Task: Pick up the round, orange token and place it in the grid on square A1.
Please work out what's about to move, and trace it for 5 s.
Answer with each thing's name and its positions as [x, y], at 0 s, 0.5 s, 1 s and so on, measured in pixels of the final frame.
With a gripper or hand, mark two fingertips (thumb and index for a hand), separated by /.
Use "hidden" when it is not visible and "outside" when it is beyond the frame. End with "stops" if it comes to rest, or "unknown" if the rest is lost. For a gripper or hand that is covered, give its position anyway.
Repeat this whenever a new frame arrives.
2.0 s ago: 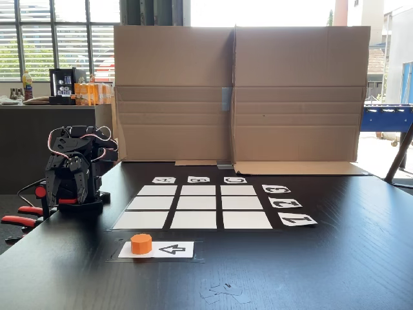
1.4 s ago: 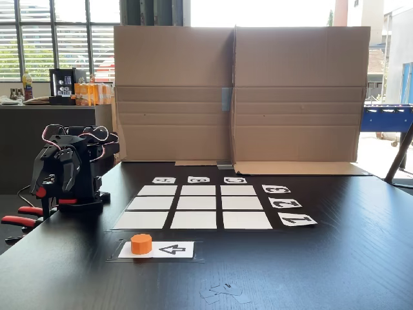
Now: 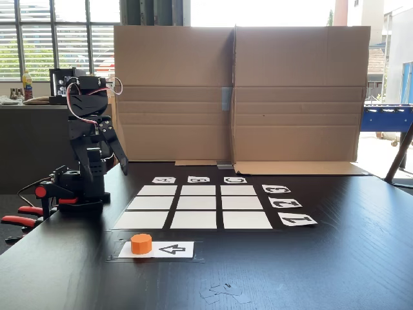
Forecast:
orange token: [141, 244] [141, 244] [141, 244] [141, 244] [141, 244] [141, 244] [141, 244] [141, 244] [141, 244] [142, 244] [143, 233]
black robot gripper: [91, 182]/[126, 175] [110, 199]/[144, 193] [120, 215]/[150, 207] [117, 225]/[145, 216] [119, 241]/[146, 231] [125, 246]/[150, 236] [131, 252]/[155, 241] [132, 254]/[155, 243] [134, 254]/[156, 243] [134, 254]/[156, 244] [135, 244]/[154, 236]

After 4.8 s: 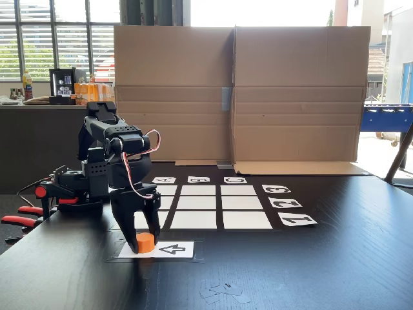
orange token: [145, 243] [140, 219] [135, 196] [133, 194] [133, 205] [134, 213] [136, 214] stops
black robot gripper: [137, 254]/[156, 245] [132, 229]/[151, 222] [127, 203]/[146, 198] [125, 201]/[143, 196] [126, 212]/[142, 207] [128, 220]/[143, 214] [130, 222]/[145, 215] [132, 222]/[147, 215] [132, 222]/[149, 214] [132, 216]/[153, 208] [120, 181]/[146, 178]

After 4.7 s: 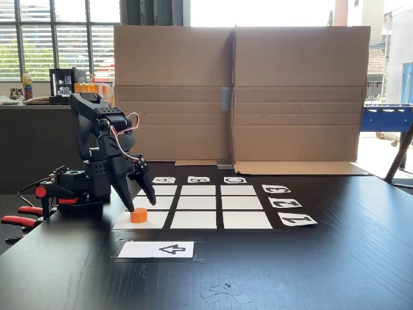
blue smartphone: hidden hidden hidden hidden hidden [1, 26] [10, 22] [29, 14] [36, 3] [32, 1] [31, 0]
black robot gripper: [132, 212]/[154, 205] [112, 160]/[140, 159] [91, 108]/[127, 113] [65, 108]/[99, 109] [54, 134]/[85, 134] [54, 182]/[83, 179] [52, 205]/[80, 202] [51, 208]/[78, 205] stops
hand on the left: outside outside outside outside outside outside outside [13, 26]/[13, 1] [19, 14]/[17, 0] [16, 9]/[10, 0] outside
hand on the right: outside outside outside outside outside [3, 41]/[6, 14] [19, 37]/[21, 10] [41, 30]/[43, 3] [48, 18]/[53, 0] [44, 11]/[52, 0] [41, 5]/[52, 0]

